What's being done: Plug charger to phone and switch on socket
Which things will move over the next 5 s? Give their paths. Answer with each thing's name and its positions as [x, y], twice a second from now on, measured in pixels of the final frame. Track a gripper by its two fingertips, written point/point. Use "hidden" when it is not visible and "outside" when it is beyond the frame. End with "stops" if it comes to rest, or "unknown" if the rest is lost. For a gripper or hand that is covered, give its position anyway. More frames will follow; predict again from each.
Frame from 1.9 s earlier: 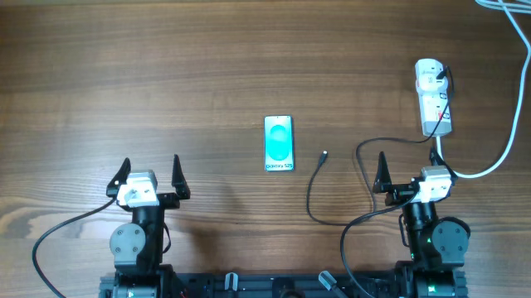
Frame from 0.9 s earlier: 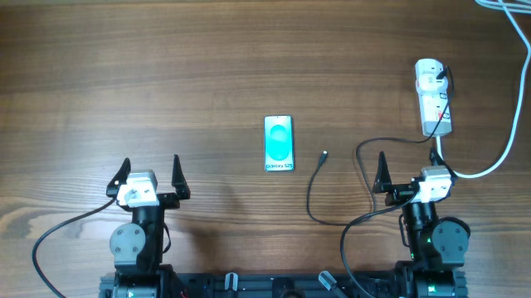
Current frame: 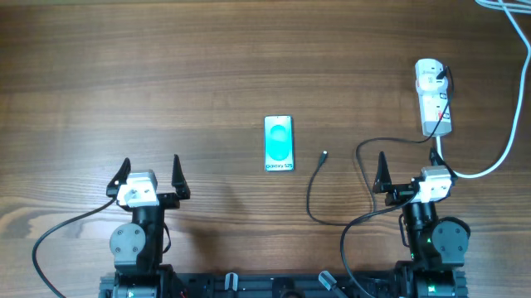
robot's left gripper: [129, 160]/[175, 157] [159, 151]/[203, 163] [150, 144]/[207, 177] [215, 50]/[241, 90] [233, 79]/[279, 87] [258, 101]/[301, 99] [259, 114]/[300, 112] [261, 110]/[302, 108] [263, 121]/[303, 120] [266, 127]/[305, 126] [267, 124]/[306, 123]

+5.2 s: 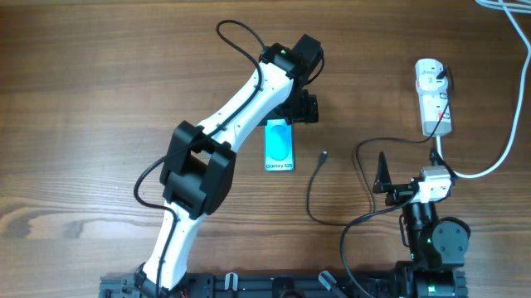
robot's left gripper: [268, 123]/[306, 122] [264, 125]/[303, 125] [264, 132]/[302, 132] [266, 130]/[304, 130] [263, 139]/[300, 139] [261, 142]/[298, 143] [261, 148]/[297, 148] [264, 151]/[301, 152] [265, 150]/[300, 152] [261, 144]/[298, 144] [265, 142]/[292, 142]

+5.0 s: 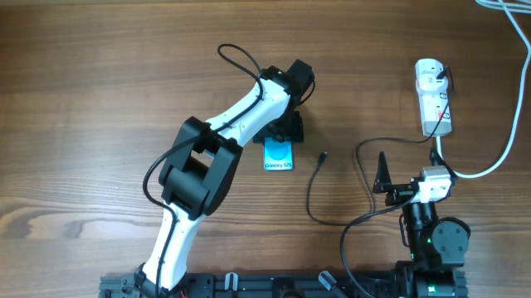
phone with turquoise screen: [278, 142] [277, 143] [284, 137] [295, 114] [285, 90] [270, 82] stops
robot's left gripper: [265, 142]/[292, 142] [264, 142]/[291, 142] [265, 140]/[293, 138] [289, 114]/[303, 94] [286, 103]/[291, 73] [268, 93]/[271, 61] stops

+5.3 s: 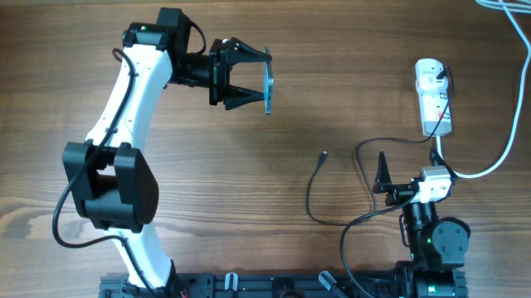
robot's right gripper: [382, 153]/[430, 148] [382, 153]/[430, 148] [382, 153]/[430, 148] [382, 153]/[430, 148] [382, 153]/[430, 148] [382, 153]/[430, 148] [382, 153]/[430, 148] [382, 153]/[430, 148] [373, 154]/[417, 145] [403, 169]/[435, 140] [354, 133]/[380, 110]

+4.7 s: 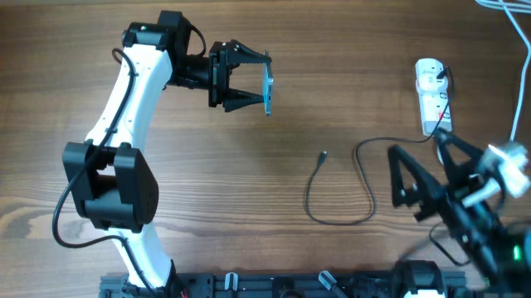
robot's right gripper: [389, 145]/[432, 128] [336, 142]/[357, 125] [262, 126]/[310, 111] [311, 83]/[368, 91] [311, 85]/[360, 80] [244, 116]/[292, 109] [251, 88]/[285, 87] [252, 92]/[275, 89] [254, 91]/[275, 88] [255, 87]/[274, 84] [256, 88]/[269, 86]

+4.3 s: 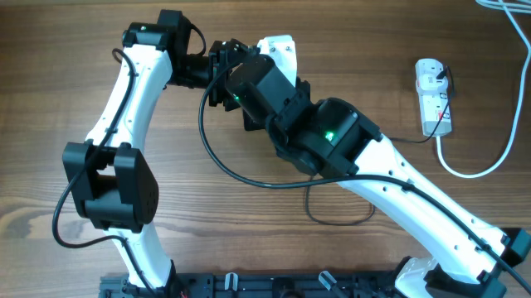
robot's right gripper: [253, 87]/[275, 84] [255, 88]/[271, 85] [259, 84]/[272, 83] [258, 85]/[271, 83] [258, 85]/[269, 84] [257, 86]/[269, 84] [261, 85]/[267, 84] [266, 86]/[268, 86] [272, 82]/[272, 84] [263, 78]/[263, 80] [266, 83]/[266, 85]

